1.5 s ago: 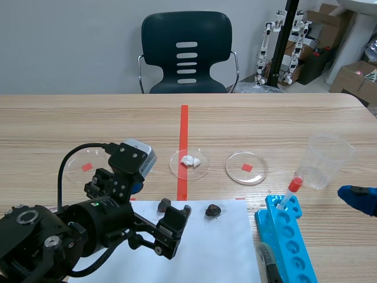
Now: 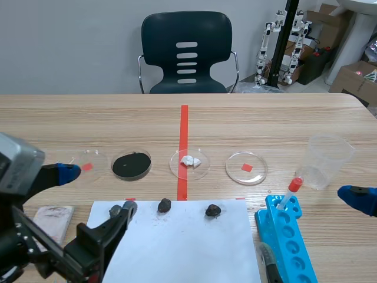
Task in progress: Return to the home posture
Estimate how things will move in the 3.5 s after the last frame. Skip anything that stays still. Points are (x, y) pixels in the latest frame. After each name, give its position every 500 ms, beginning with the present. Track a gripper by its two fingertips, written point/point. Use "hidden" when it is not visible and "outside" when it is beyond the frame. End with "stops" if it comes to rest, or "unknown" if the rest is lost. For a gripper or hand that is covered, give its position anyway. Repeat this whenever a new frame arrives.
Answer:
robot's left gripper: (90, 177)/(137, 207) (41, 182)/(95, 228) (42, 184)/(96, 232) stops

